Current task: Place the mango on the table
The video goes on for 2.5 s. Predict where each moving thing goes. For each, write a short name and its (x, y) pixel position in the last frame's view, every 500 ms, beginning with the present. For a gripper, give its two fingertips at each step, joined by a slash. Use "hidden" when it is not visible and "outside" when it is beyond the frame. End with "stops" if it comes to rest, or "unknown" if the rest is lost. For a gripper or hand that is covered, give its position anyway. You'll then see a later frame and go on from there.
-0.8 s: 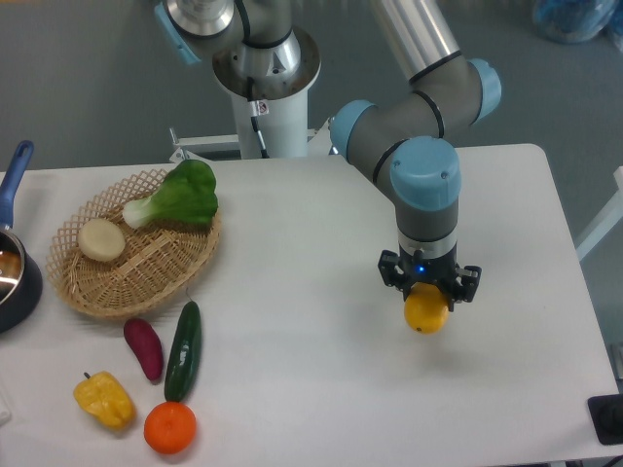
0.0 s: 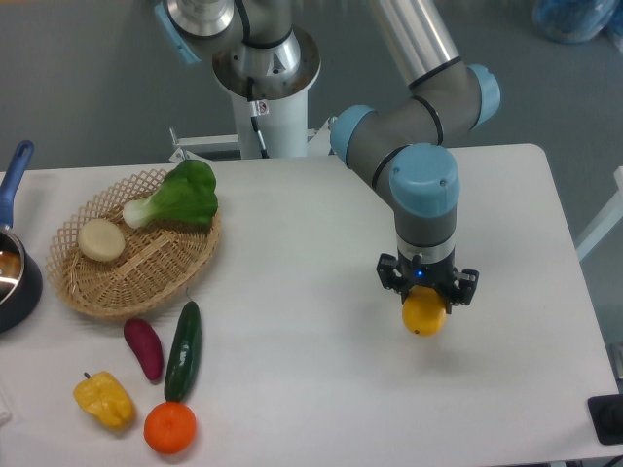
yellow mango: (424, 306) (407, 312) (355, 317) (317, 336) (307, 356) (307, 356)
gripper: (436, 307)/(419, 304) (428, 312)/(412, 308) (367, 318)/(348, 309) (325, 334)/(297, 317) (337, 340)/(290, 320) (420, 326)/(365, 314)

